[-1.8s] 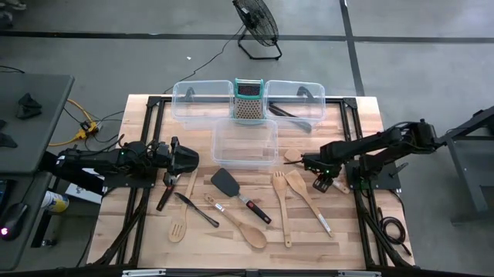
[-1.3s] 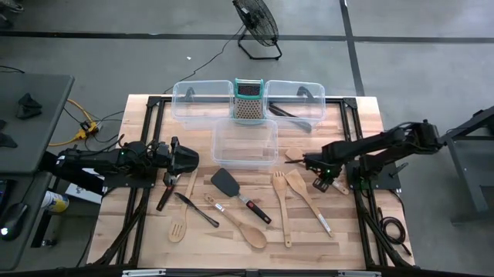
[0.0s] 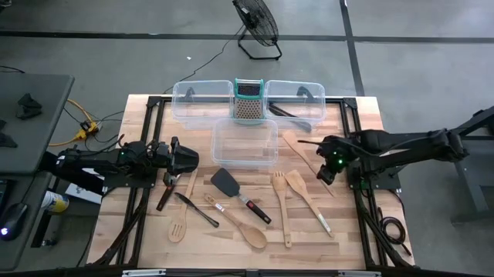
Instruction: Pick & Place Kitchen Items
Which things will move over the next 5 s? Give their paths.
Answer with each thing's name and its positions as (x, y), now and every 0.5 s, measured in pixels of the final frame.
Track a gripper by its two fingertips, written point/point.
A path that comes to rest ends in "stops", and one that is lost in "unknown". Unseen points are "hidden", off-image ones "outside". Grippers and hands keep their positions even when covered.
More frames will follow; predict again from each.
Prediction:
wooden spoon: (308, 162) (283, 139) (257, 115) (248, 117) (244, 124) (239, 132) (237, 136) (236, 141) stops
robot's right gripper: (317, 177)/(319, 175) (299, 158)/(300, 155) (264, 134)/(266, 131) (254, 127)/(256, 124) (255, 137)/(256, 133) (254, 145)/(255, 141) (251, 148)/(252, 144) (249, 152)/(252, 147) (249, 148)/(253, 140) (262, 144)/(267, 137) (282, 152)/(288, 146)

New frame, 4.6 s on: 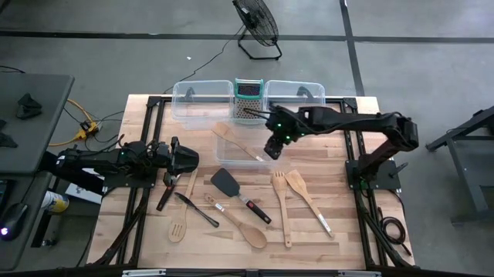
wooden spatula: (309, 201) (309, 201) (309, 201) (309, 201) (309, 201) (309, 201) (309, 200) (310, 199) (312, 200) (312, 201) (299, 194)
robot's right gripper: (267, 145)/(272, 138) (287, 154)/(292, 148) (305, 163)/(311, 158) (311, 179)/(318, 175) (311, 197)/(318, 192) (303, 201)/(313, 194) (305, 198)/(312, 193) (308, 195)/(311, 193) (309, 199)/(312, 197) (309, 202)/(312, 199) (297, 194)/(298, 192)

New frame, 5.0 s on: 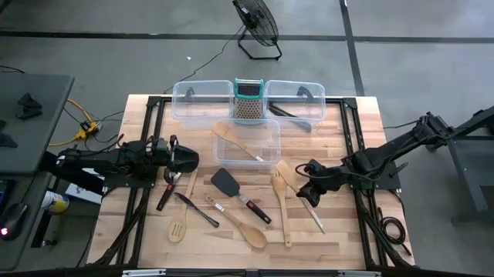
wooden spatula: (299, 194) (283, 179) (275, 148) (277, 130) (279, 112) (279, 112) (279, 112) (277, 112) (276, 113) (274, 113) (270, 110)
robot's left gripper: (197, 155)/(196, 162) (195, 148)/(194, 156) (213, 145)/(213, 153) (251, 134)/(253, 149) (265, 120)/(272, 136) (271, 115)/(279, 131) (274, 115)/(280, 126) (276, 118)/(279, 123) (275, 119)/(277, 122) (276, 122)/(277, 123) (271, 117)/(272, 118)
robot's right gripper: (297, 194)/(298, 192) (281, 179)/(282, 177) (273, 150)/(274, 147) (274, 127)/(274, 124) (279, 110)/(281, 108) (278, 111)/(279, 109) (277, 111)/(279, 110) (277, 112)/(279, 110) (275, 113)/(277, 111) (276, 117)/(277, 115) (288, 120)/(291, 115)

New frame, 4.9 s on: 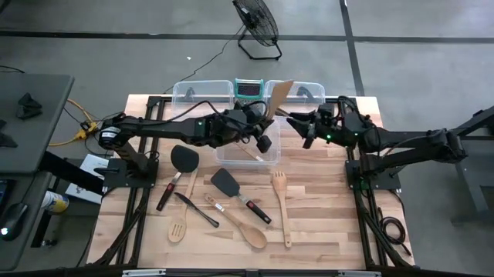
wooden spatula: (271, 112) (264, 102) (260, 93) (242, 83) (219, 76) (205, 77) (206, 84) (207, 90) (208, 94) (208, 94) (208, 100)
robot's left gripper: (272, 118)/(273, 119) (266, 112)/(267, 113) (263, 106)/(263, 107) (241, 96)/(241, 96) (215, 86)/(216, 86) (199, 82)/(200, 82) (200, 89)/(201, 89) (204, 98)/(204, 98) (205, 102)/(206, 103) stops
robot's right gripper: (286, 119)/(289, 114) (293, 125)/(295, 120) (292, 127)/(295, 121) (292, 129)/(295, 123) (292, 130)/(295, 124) (292, 132)/(295, 126) (293, 129)/(296, 124) (293, 132)/(297, 128) stops

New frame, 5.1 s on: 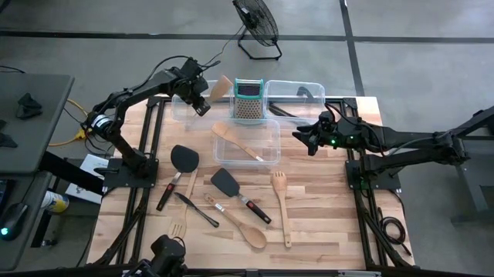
robot's left gripper: (201, 103)/(203, 105) (201, 101)/(202, 103) (198, 96)/(200, 98) (201, 101)/(203, 104) (204, 118)/(206, 120) (198, 136)/(198, 139) (180, 139)/(180, 142) (179, 141)/(180, 145) stops
robot's right gripper: (292, 133)/(296, 129) (292, 133)/(296, 129) (291, 136)/(295, 131) (291, 148)/(292, 143) (295, 172)/(294, 166) (291, 179)/(292, 177) (272, 207)/(275, 206) (278, 203)/(281, 203) (279, 204)/(287, 203) (280, 198)/(291, 197) (279, 197)/(289, 196)

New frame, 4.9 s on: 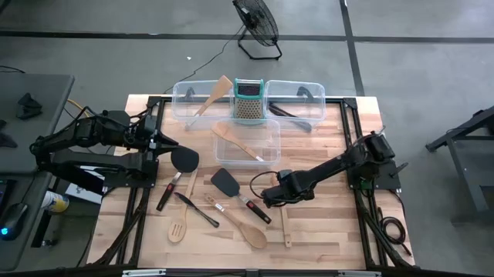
wooden fork: (283, 207) (283, 207) (287, 208) (290, 210) (293, 211) (291, 201) (286, 183) (285, 163) (288, 148) (260, 123) (247, 114)
robot's left gripper: (179, 144)/(179, 148) (179, 145)/(179, 148) (179, 145)/(179, 148) (179, 145)/(178, 149) (179, 145)/(178, 149) (179, 144)/(179, 148) (187, 138)/(187, 141) (197, 140)/(197, 144) (197, 139)/(197, 143) (196, 139)/(197, 143) (192, 137)/(193, 141)
robot's right gripper: (279, 197)/(289, 196) (279, 199)/(289, 198) (284, 204)/(290, 203) (286, 205)/(290, 204) (288, 204)/(292, 203) (289, 200)/(292, 199) (279, 180)/(279, 176) (294, 174)/(291, 169) (285, 152)/(285, 147) (258, 124)/(260, 120) (244, 114)/(245, 110)

